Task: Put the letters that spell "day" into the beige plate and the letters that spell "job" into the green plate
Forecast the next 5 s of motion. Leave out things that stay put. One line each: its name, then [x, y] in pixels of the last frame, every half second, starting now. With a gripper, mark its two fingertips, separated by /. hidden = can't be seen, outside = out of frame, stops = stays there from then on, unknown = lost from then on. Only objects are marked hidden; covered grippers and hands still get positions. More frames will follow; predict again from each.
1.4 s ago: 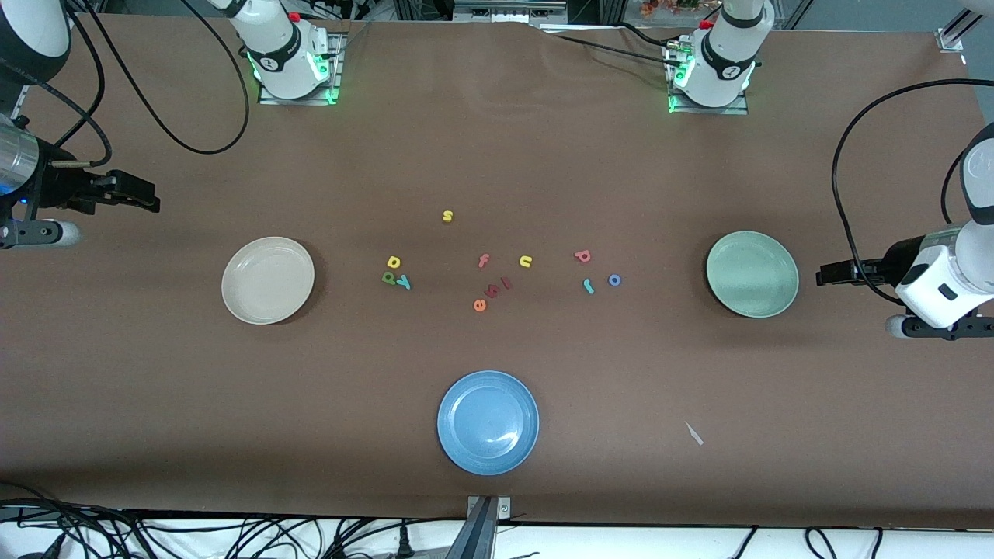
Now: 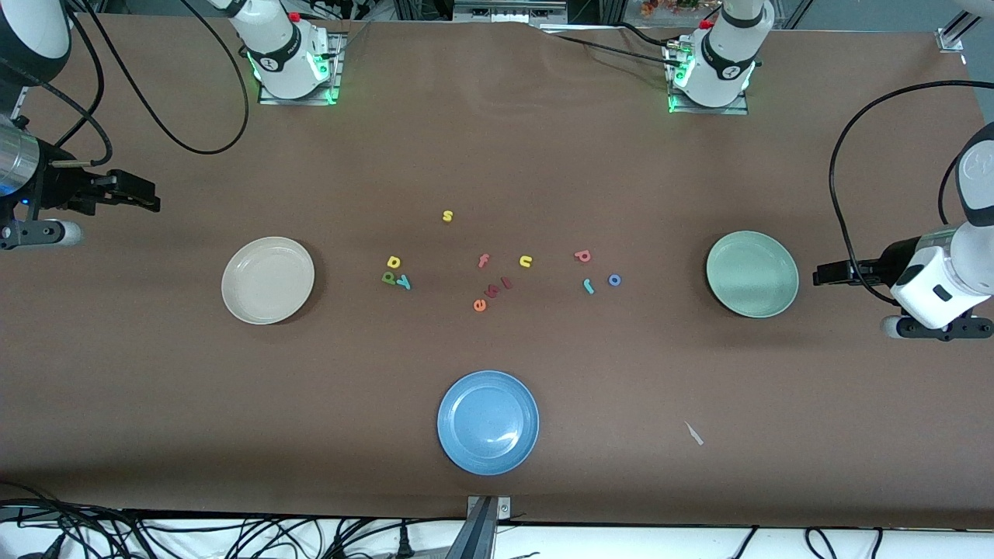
robot's left gripper: [817, 278]/[869, 279] [817, 279]/[869, 279] [816, 279]/[869, 279] [816, 279]/[868, 279] [816, 279]/[868, 279] [816, 279]/[868, 279] [816, 279]/[868, 279] [816, 279]/[868, 279] [816, 279]/[868, 279] [815, 279]/[867, 279] [765, 281]/[817, 279]

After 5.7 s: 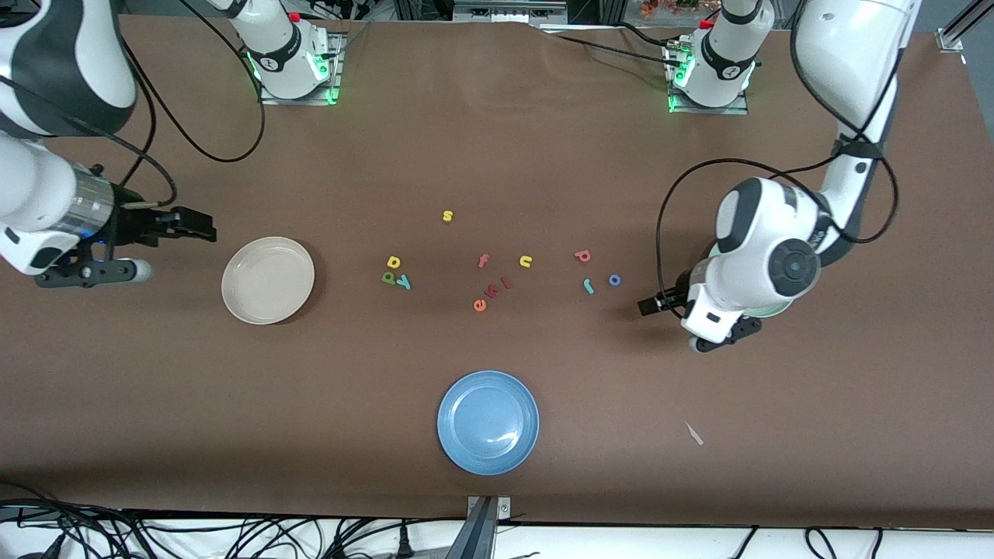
robot's left gripper: [644, 306]/[683, 292] [609, 296]/[643, 279] [607, 292]/[632, 280] [600, 284]/[620, 274] [606, 283]/[618, 277] [621, 285]/[631, 281] [732, 273]/[743, 270] [774, 277]/[785, 275] [764, 283]/[792, 279] [708, 281]/[750, 267] [610, 301]/[644, 279]
robot's right gripper: [158, 240]/[211, 236] [206, 255]/[258, 251] [280, 276]/[327, 274] [337, 268]/[379, 269] [362, 254]/[402, 263] [371, 252]/[408, 262] [371, 249]/[407, 258] [372, 251]/[407, 258] [375, 253]/[404, 258] stops

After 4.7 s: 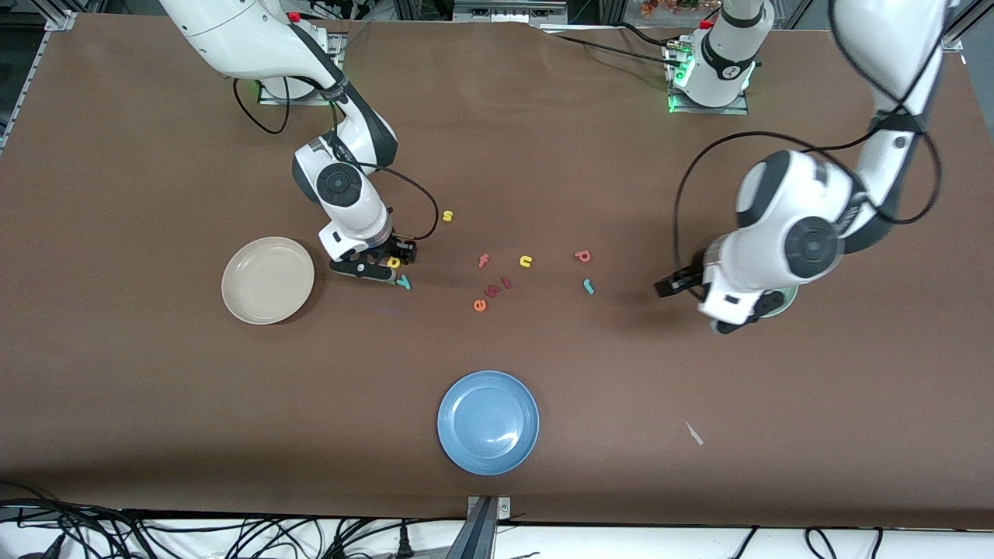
yellow letter d: [393, 262] [393, 262] [390, 264] [382, 267] [305, 280] [250, 289] hidden hidden [248, 290] stops
teal letter j: [589, 286] [589, 286] [589, 286] hidden hidden hidden hidden hidden [741, 283] hidden hidden
robot's left gripper: [661, 285]/[701, 266] [582, 306]/[613, 284] [577, 305]/[603, 288] [575, 299]/[597, 286] [581, 296]/[588, 291] [605, 295]/[608, 294] [717, 264]/[721, 263] [765, 278]/[769, 278] [742, 280]/[763, 278] [692, 262]/[736, 251] [594, 263]/[633, 247]
robot's right gripper: [378, 256]/[405, 261] [380, 258]/[403, 262] [382, 262]/[397, 265] [378, 266]/[390, 268] [312, 265]/[326, 266] [235, 268]/[258, 267] [263, 269]/[300, 270] [335, 280]/[369, 285] [357, 287]/[389, 295] [367, 286]/[397, 294] [370, 286]/[399, 293]

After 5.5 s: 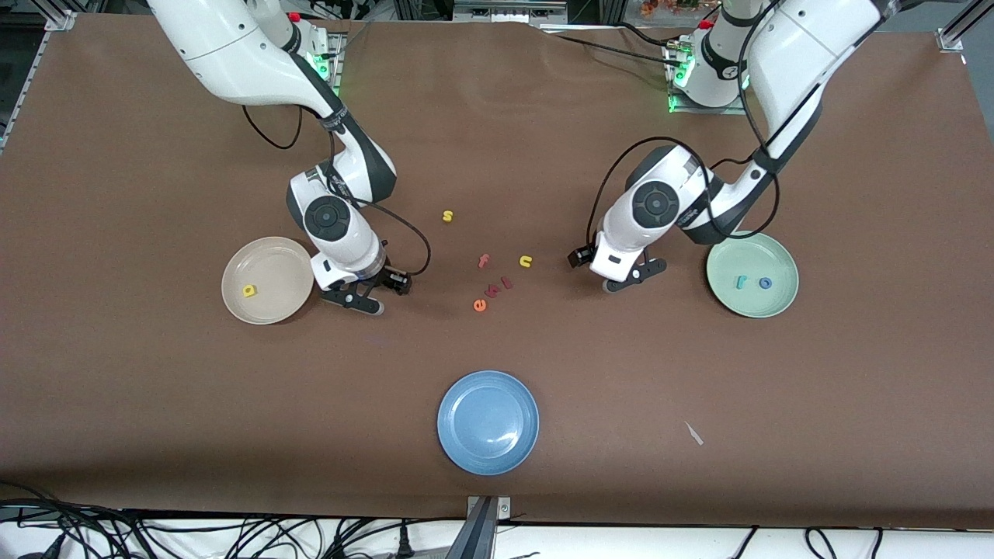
robot's left gripper: [578, 262]/[611, 248] [572, 267]/[602, 253] [568, 265]/[597, 251] [572, 261]/[584, 256] [583, 268]/[595, 262] [696, 263]/[712, 257] [766, 259]/[782, 256] [740, 262]/[766, 257] [769, 281]/[817, 272] [807, 291]/[862, 279] [794, 310]/[852, 297]
robot's right gripper: [376, 284]/[400, 291] [379, 283]/[402, 290] [385, 284]/[399, 288] [377, 282]/[392, 286] [291, 274]/[308, 275] [245, 271]/[282, 271] [323, 267]/[358, 273] [379, 268]/[411, 278] [385, 277]/[415, 287] stops

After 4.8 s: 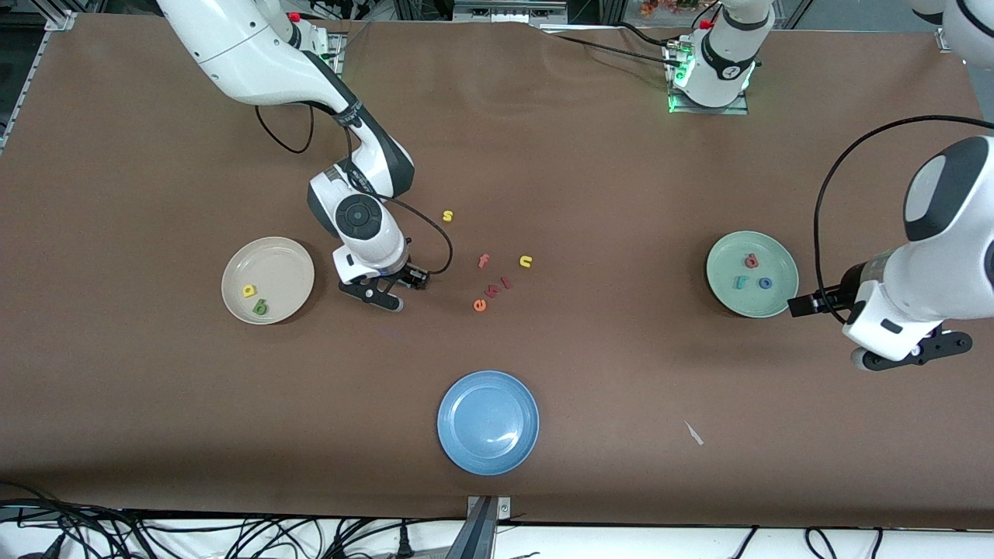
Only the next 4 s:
robot's left gripper: [798, 305]/[855, 291] [795, 304]/[852, 294] [810, 301]/[868, 295] [794, 290]/[849, 290] [801, 279]/[858, 281] stops
robot's right gripper: [391, 276]/[417, 286] [391, 278]/[415, 286] [397, 281]/[412, 286] [377, 284]/[391, 288] [279, 266]/[296, 268] [231, 234]/[266, 236] [220, 236]/[266, 239] [174, 216]/[229, 218] [127, 193]/[185, 195]

